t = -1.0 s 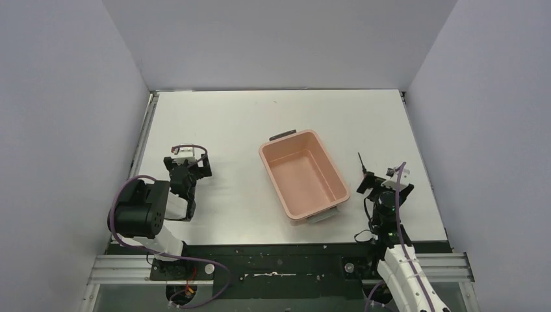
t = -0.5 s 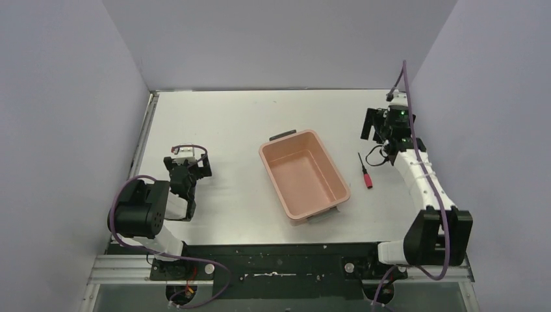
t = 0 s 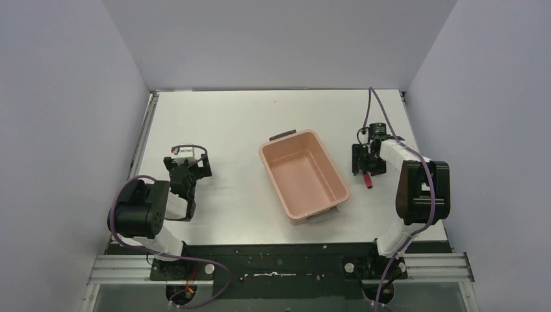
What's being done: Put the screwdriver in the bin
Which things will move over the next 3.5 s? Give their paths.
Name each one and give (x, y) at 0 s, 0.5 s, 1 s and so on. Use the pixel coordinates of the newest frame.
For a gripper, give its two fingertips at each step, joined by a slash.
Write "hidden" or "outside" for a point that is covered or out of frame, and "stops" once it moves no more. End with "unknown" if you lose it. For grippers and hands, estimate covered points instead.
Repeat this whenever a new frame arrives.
red-handled screwdriver: (365, 171) (367, 165) (379, 127) (306, 151) (299, 180) (301, 187) stops
right gripper: (355, 173)/(381, 173) (365, 167)/(371, 167) (375, 129)/(381, 130) (304, 152)/(310, 153) (297, 183)/(303, 183) (291, 178)/(315, 176) (295, 155)/(334, 152) (340, 153)/(382, 151)

